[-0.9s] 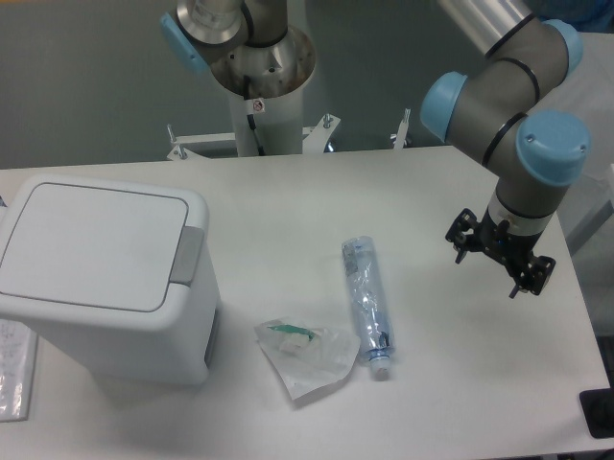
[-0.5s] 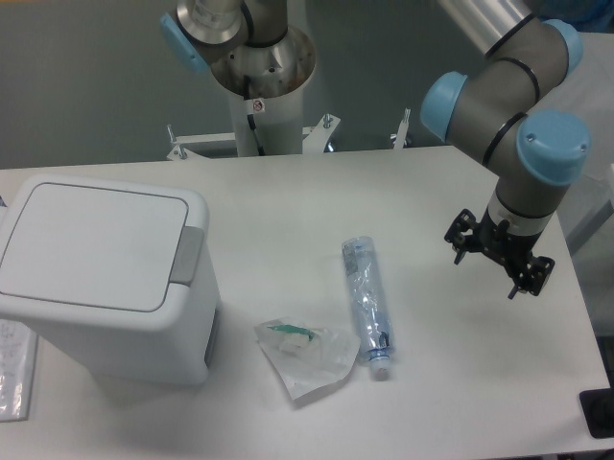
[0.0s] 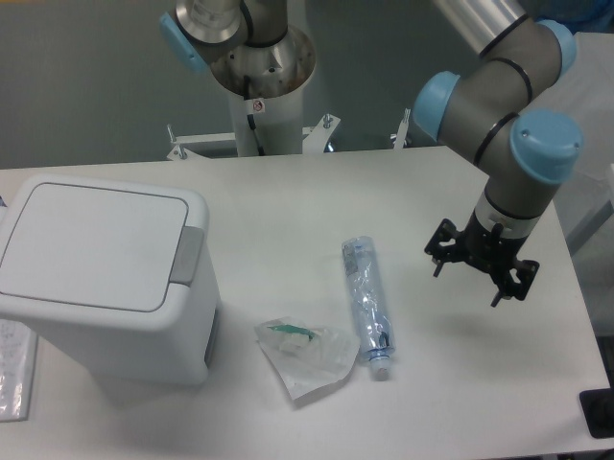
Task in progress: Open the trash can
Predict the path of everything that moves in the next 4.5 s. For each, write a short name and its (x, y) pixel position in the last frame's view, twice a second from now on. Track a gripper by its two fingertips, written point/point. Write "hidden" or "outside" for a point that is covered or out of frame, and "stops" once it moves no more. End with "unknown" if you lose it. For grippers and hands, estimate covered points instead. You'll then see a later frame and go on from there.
white trash can lid: (93, 246) (93, 246) (93, 246) (93, 246) (93, 246) (93, 246) (93, 246) (73, 235) (27, 208) (11, 199)
gripper: (493, 299)/(441, 271) (476, 305)/(414, 292) (443, 295)/(375, 288) (354, 291)/(281, 283) (279, 290)/(207, 276) (271, 289)/(198, 276) (262, 270)/(192, 257) (261, 270)/(192, 258) (263, 269)/(192, 256) (332, 290)/(259, 281)

